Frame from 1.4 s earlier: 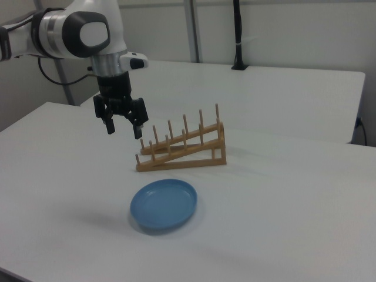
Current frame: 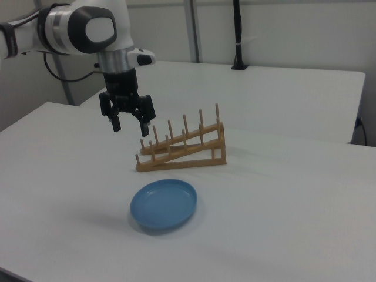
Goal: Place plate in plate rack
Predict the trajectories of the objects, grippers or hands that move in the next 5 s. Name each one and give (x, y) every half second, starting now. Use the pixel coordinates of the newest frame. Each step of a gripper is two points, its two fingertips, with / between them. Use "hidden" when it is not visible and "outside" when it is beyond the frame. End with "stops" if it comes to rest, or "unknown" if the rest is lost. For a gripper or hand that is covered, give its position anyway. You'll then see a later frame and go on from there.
blue plate: (164, 204) (164, 204) (164, 204) (164, 204) (163, 200) (162, 195) (172, 159) (184, 120) (189, 97) (187, 97) (184, 109)
gripper: (146, 135)/(120, 131) (165, 153)/(138, 145) (204, 199)/(177, 188) (207, 210)/(186, 203) (197, 208)/(189, 206) (192, 201)/(190, 200) (200, 158)/(198, 158) (210, 105)/(208, 106) (202, 78)/(201, 78) (192, 80)/(192, 80) (187, 88)/(187, 89)

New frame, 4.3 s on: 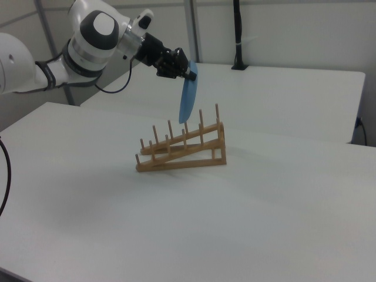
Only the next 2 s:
blue plate: (189, 92) (185, 104) (182, 116) (179, 126) (179, 125)
gripper: (196, 78)/(195, 78) (189, 84)/(188, 84) (185, 99)/(184, 100) (187, 101)/(180, 109) (174, 104)/(158, 109)

